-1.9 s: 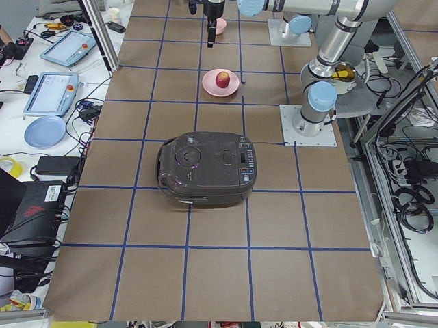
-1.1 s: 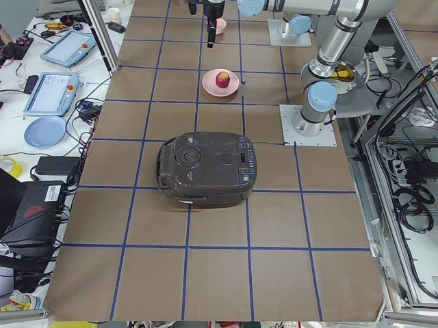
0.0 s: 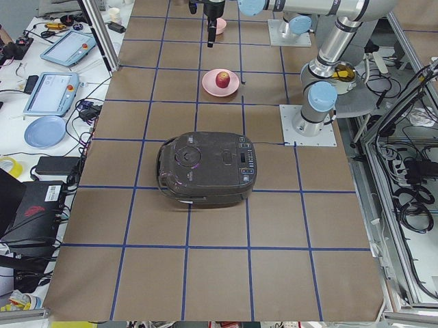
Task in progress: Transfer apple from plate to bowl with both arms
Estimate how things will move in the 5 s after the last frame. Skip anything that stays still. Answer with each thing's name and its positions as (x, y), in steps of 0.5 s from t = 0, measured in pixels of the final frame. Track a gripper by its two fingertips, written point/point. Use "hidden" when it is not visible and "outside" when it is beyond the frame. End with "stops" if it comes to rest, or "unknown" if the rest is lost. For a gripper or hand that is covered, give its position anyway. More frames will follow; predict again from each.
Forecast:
left gripper: (210, 47)/(211, 41) (210, 46)/(211, 40) (210, 45)/(211, 38) (210, 46)/(210, 39) (209, 50)/(210, 43) (209, 54)/(209, 47) (213, 62)/(212, 55) (218, 71)/(218, 64) (222, 79)/(222, 72) (222, 81)/(222, 74) (222, 83)/(222, 76)

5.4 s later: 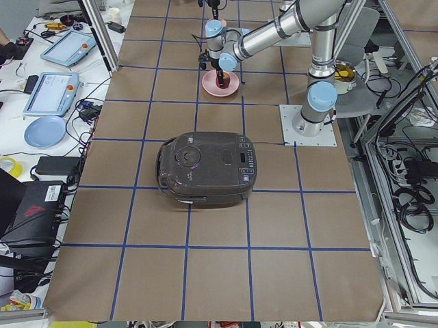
red apple: (222, 79) (215, 71) (210, 64) (208, 59) (206, 53) (205, 52) (206, 50) (210, 46) (216, 45) (218, 46) (220, 46)
small pink bowl: (217, 26) hidden hidden hidden (218, 48) stops
left gripper: (222, 85)/(222, 77) (214, 77)/(214, 69) (208, 69)/(209, 62) (206, 64)/(206, 56) (204, 58)/(204, 51) (204, 57)/(204, 50) (206, 55)/(206, 48) (211, 51)/(210, 44) (219, 49)/(217, 42) (220, 49)/(219, 42) (221, 45)/(221, 39)
right gripper: (216, 22)/(216, 18) (216, 28)/(216, 24) (217, 33)/(217, 31) (217, 39)/(217, 36) (218, 45)/(218, 42) (218, 47)/(218, 43) (214, 38)/(214, 33) (209, 24)/(209, 19) outside outside outside

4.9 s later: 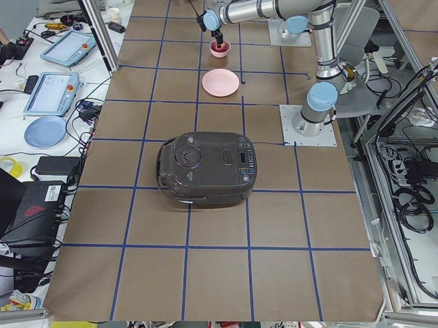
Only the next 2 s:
left gripper: (220, 49)/(220, 42) (224, 35)/(225, 29) (227, 23)/(229, 18) (218, 33)/(220, 27) (209, 42)/(211, 36)

